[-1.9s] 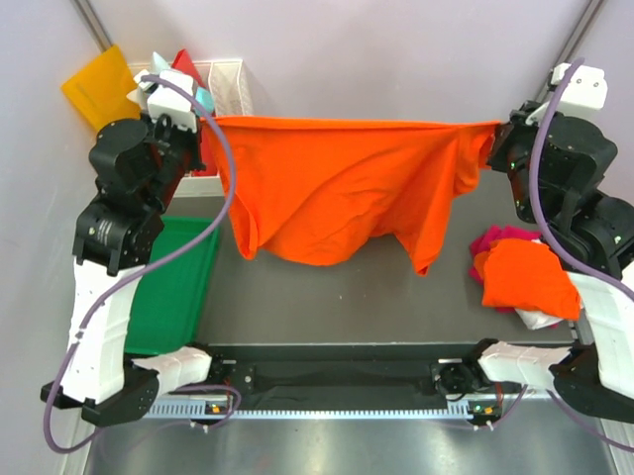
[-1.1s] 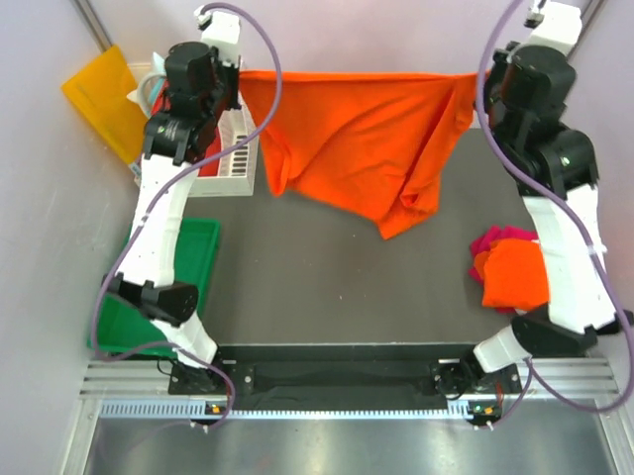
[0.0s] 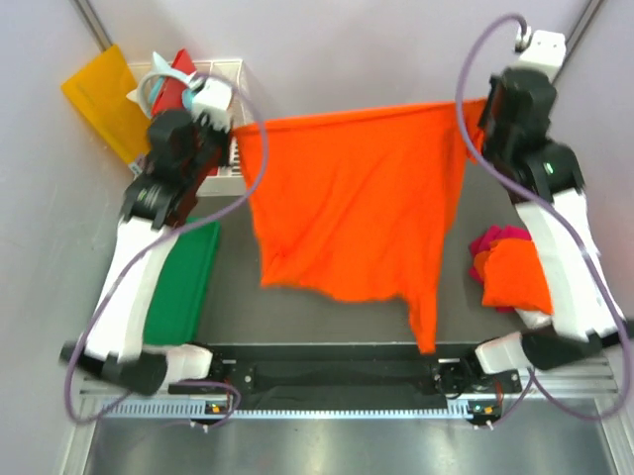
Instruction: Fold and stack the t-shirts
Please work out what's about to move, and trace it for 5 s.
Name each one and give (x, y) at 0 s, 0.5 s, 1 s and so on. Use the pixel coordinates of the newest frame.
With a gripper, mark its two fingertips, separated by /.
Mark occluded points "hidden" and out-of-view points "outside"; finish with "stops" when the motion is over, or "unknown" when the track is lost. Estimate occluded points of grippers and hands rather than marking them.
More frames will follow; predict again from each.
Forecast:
orange t-shirt: (359, 206) (388, 114) (367, 148) (357, 173) (347, 199) (342, 214) (344, 219) stops
robot's left gripper: (227, 135)/(227, 135) (251, 70)/(251, 70) (246, 143)/(246, 143) (233, 206)/(233, 206) (235, 251)/(235, 251) (234, 259)/(234, 259) (233, 264)/(233, 264) stops
robot's right gripper: (504, 101)/(505, 101) (489, 49)/(490, 49) (456, 150)/(456, 150) (427, 214)/(428, 214) (409, 257)/(410, 257) (407, 278)/(407, 278) (404, 256)/(427, 263) (426, 268)/(440, 276) (424, 271)/(436, 279) (430, 275)/(443, 284) (434, 280)/(435, 280)

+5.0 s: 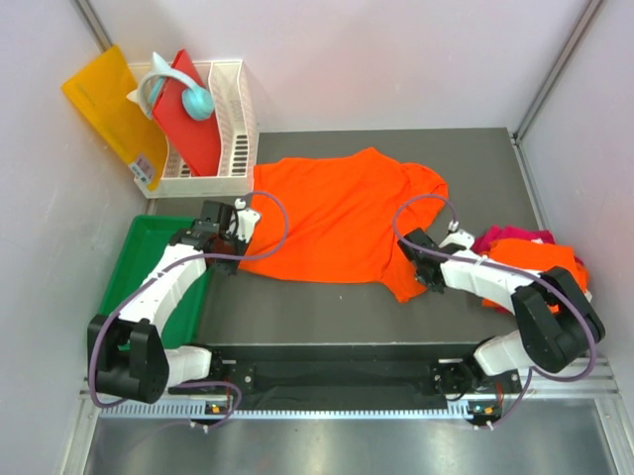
orange t-shirt: (346, 222) (347, 219) (347, 226) (347, 237) (347, 238) (346, 236) (346, 235) stops
robot's left gripper: (235, 269)/(235, 269) (229, 263)/(229, 263) (227, 276)/(227, 276) (225, 292)/(225, 292) (225, 300)/(225, 300) (228, 295)/(228, 295) (230, 273)/(230, 273) (233, 265)/(233, 265) (235, 253)/(235, 253) (238, 249)/(238, 249) (221, 212)/(250, 221)
robot's right gripper: (434, 280)/(435, 280) (459, 271)/(459, 271) (466, 277)/(467, 277) (466, 287)/(467, 288) (464, 299)/(464, 299) (457, 282)/(457, 282) (461, 264)/(462, 264) (462, 249)/(462, 250) (455, 244)/(455, 244) (452, 246)/(452, 246) (445, 216)/(464, 223)

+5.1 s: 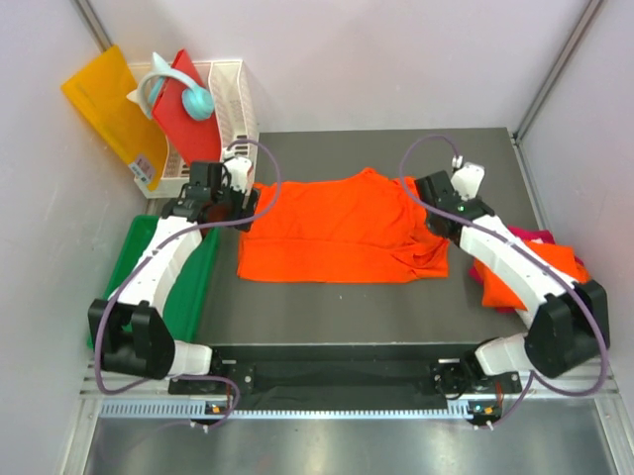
robot's left gripper: (226, 211)/(253, 220) (254, 252)/(254, 252) (255, 263)/(255, 263) (253, 264)/(253, 264) (252, 264)/(252, 264) (249, 264)/(249, 264) (246, 257)/(249, 258) (254, 240)/(259, 242) (257, 250)/(262, 252) (256, 262)/(260, 264) (247, 271)/(250, 273)
robot's right gripper: (442, 219)/(460, 225) (421, 267)/(428, 269) (415, 259)/(422, 261) (422, 237)/(422, 237) (416, 229)/(416, 229) (424, 230)/(428, 231) (424, 221)/(433, 223) (396, 201)/(407, 202) (398, 246)/(407, 247) (397, 259)/(405, 260) (397, 261)/(403, 262)

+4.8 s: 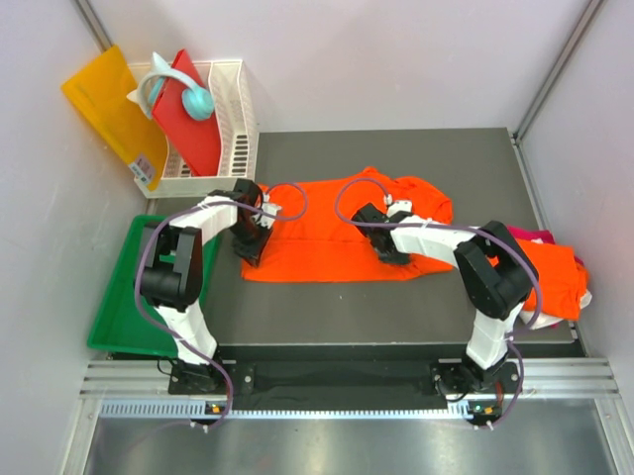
orange t-shirt: (348, 230) (347, 231) (348, 234) (349, 237) (349, 237) (349, 237) (349, 237) (347, 239) (345, 244) stops
robot's left gripper: (253, 264)/(257, 266) (240, 280)/(243, 281) (233, 289)/(235, 291) (248, 257)/(257, 261) (257, 262)/(265, 264) (260, 268)/(262, 269) (259, 269)/(261, 269) (251, 285)/(252, 286) (237, 312)/(238, 313) (254, 268)/(255, 269) (264, 268)/(265, 268)
robot's right gripper: (397, 260)/(404, 260) (396, 267)/(402, 267) (394, 277)/(400, 278) (387, 276)/(405, 278) (385, 261)/(409, 265) (376, 261)/(396, 264) (373, 269)/(392, 272) (374, 270)/(392, 274) (375, 272)/(392, 277) (373, 266)/(394, 269) (365, 235)/(387, 238)

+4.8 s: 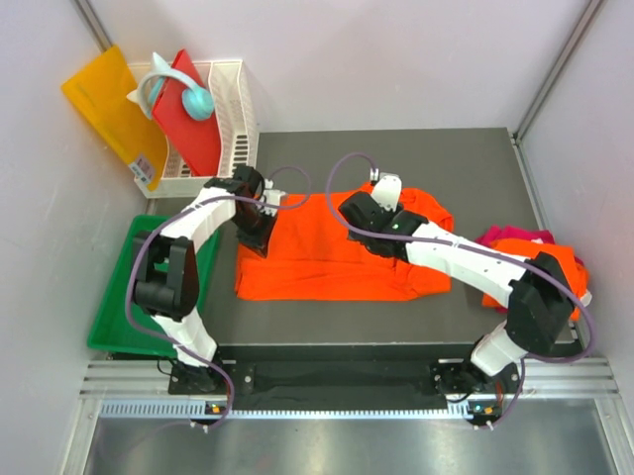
robot's left gripper: (264, 255)/(266, 256) (258, 261)/(262, 262) (242, 259)/(250, 261) (246, 262)/(246, 262) (245, 250)/(245, 250) (244, 252)/(245, 252) (241, 229)/(251, 231) (255, 259)/(262, 260) (253, 262)/(259, 263) (252, 197)/(264, 200) (246, 205)/(256, 207)
robot's right gripper: (360, 227)/(382, 231) (372, 242)/(395, 245) (380, 251)/(402, 254) (380, 250)/(401, 254) (379, 250)/(401, 254) (381, 253)/(402, 256) (377, 253)/(398, 255) (367, 267)/(387, 269) (372, 269)/(391, 271) (398, 170)/(418, 177) (405, 175)/(422, 179)

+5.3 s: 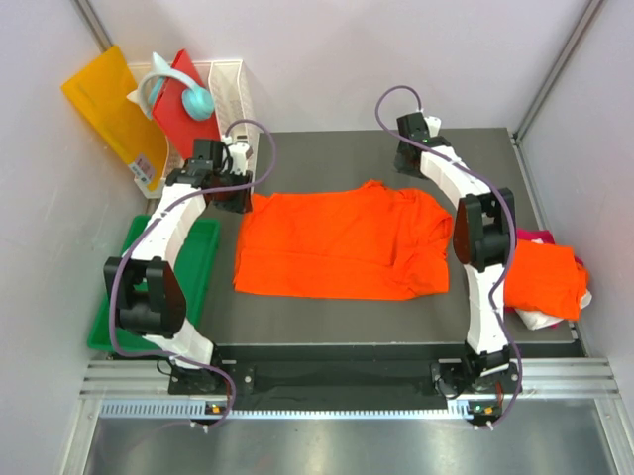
robot's left gripper: (242, 208)/(251, 209) (248, 216)/(257, 218) (250, 219)/(259, 220) (250, 227)/(259, 228) (250, 227)/(259, 228) (252, 230)/(261, 231) stops
robot's right gripper: (402, 172)/(418, 176) (397, 189)/(412, 192) (405, 194)/(406, 194) (408, 178)/(409, 178) (400, 217)/(400, 217) (387, 205)/(401, 208) (381, 193)/(394, 196) (384, 197)/(385, 197) (369, 210)/(369, 210) (343, 249)/(348, 248) (357, 202)/(371, 202)

